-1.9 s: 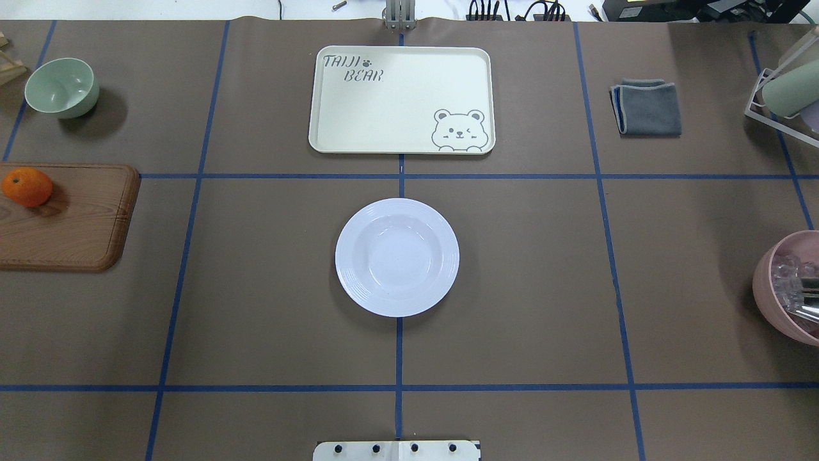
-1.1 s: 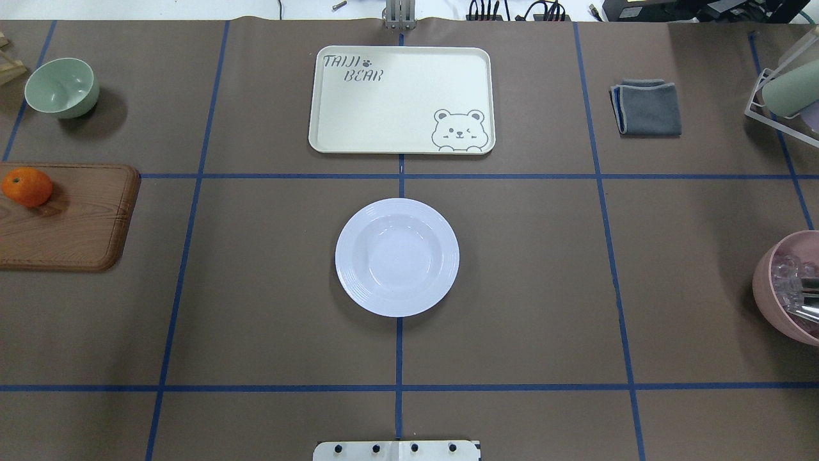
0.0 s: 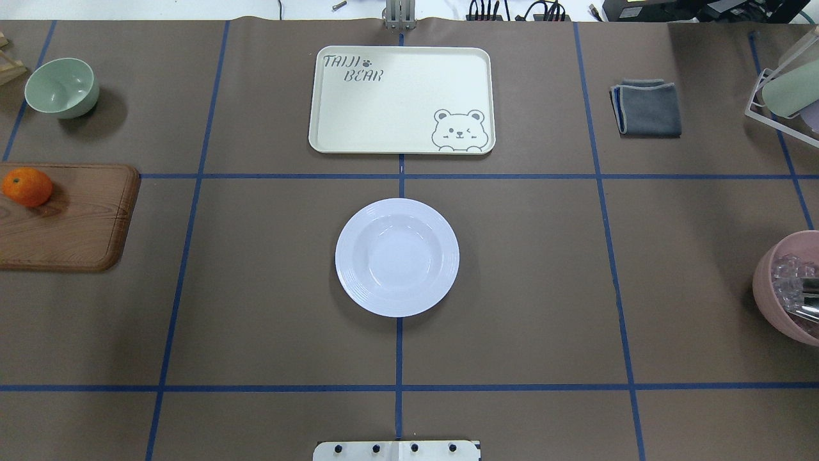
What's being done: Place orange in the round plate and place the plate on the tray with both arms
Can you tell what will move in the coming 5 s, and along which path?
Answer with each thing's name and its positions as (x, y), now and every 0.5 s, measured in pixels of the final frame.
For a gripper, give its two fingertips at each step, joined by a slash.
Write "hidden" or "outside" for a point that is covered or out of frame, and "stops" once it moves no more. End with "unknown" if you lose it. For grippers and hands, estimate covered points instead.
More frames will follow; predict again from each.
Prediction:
orange: (27, 187) (27, 187) (27, 187) (27, 187) (27, 187) (28, 187) (35, 182) (50, 172) (159, 189) (286, 211) (367, 225)
robot's left gripper: outside outside outside outside/(35, 166) (6, 167)/(47, 179) (15, 179)/(55, 191) (23, 188)/(58, 199) (43, 178)/(72, 189) (114, 142)/(145, 147) (264, 173)/(302, 172) (367, 245)/(405, 242)
robot's right gripper: outside (803, 105)/outside (667, 126)/(722, 125) (604, 148)/(656, 152) (604, 156)/(655, 162) (604, 157)/(655, 163) (604, 157)/(655, 164) (602, 157)/(653, 164) (593, 158)/(643, 164) (583, 159)/(632, 166) (574, 163)/(622, 171)

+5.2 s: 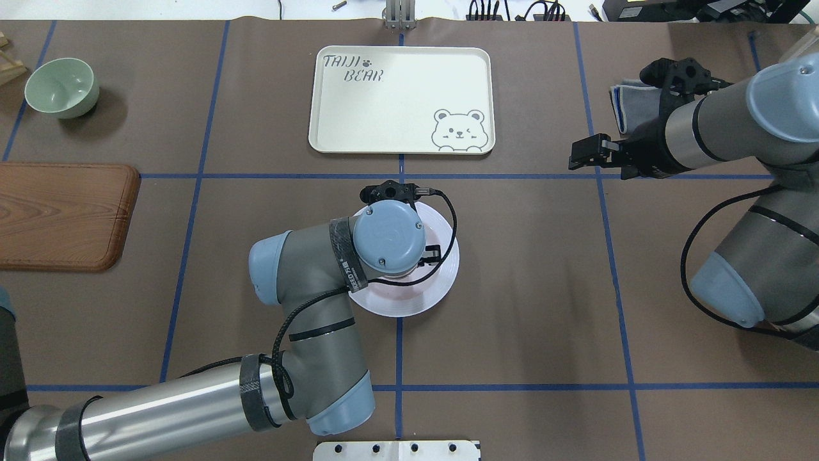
robot's left gripper: (379, 260)/(416, 258) (382, 263)/(420, 261) (358, 227)/(409, 229) (216, 157)/(265, 170) (33, 98)/(80, 122) outside outside outside outside outside outside
robot's right gripper: (571, 165)/(620, 173) (568, 167)/(617, 175) (560, 165)/(608, 175) (513, 170)/(555, 192) (457, 191)/(489, 227) (447, 213)/(476, 248) (454, 248)/(481, 280) (429, 280)/(457, 307) (429, 282)/(456, 306) (427, 279)/(447, 299) (425, 279)/(442, 296)

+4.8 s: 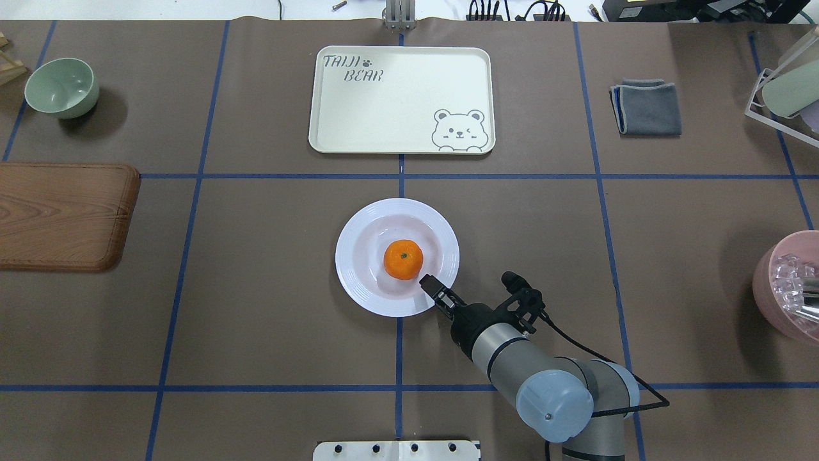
orange: (403, 259) (401, 256) (399, 250) (393, 239) (386, 179) (379, 119) (393, 76) (397, 70) (399, 71) stops
round white plate: (397, 257) (394, 255) (394, 249) (390, 240) (390, 186) (389, 131) (399, 87) (400, 81) (401, 81) (398, 90) (398, 90)
robot's right gripper: (425, 279)/(444, 297) (427, 281)/(435, 289) (429, 273)/(434, 278) (423, 254)/(425, 257) (426, 213)/(427, 214) (416, 157)/(416, 159) (413, 112)/(413, 115) (410, 101)/(410, 103) (403, 100)/(406, 112) (378, 117)/(396, 153) (404, 147)/(442, 174)

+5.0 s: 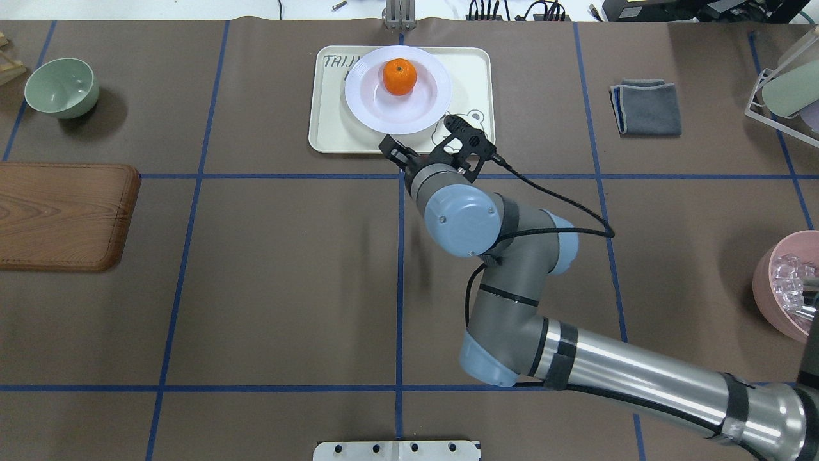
robot's right gripper: (398, 147)/(435, 174) (506, 146)/(553, 155) (683, 123)/(731, 114) outside outside outside outside outside outside stops

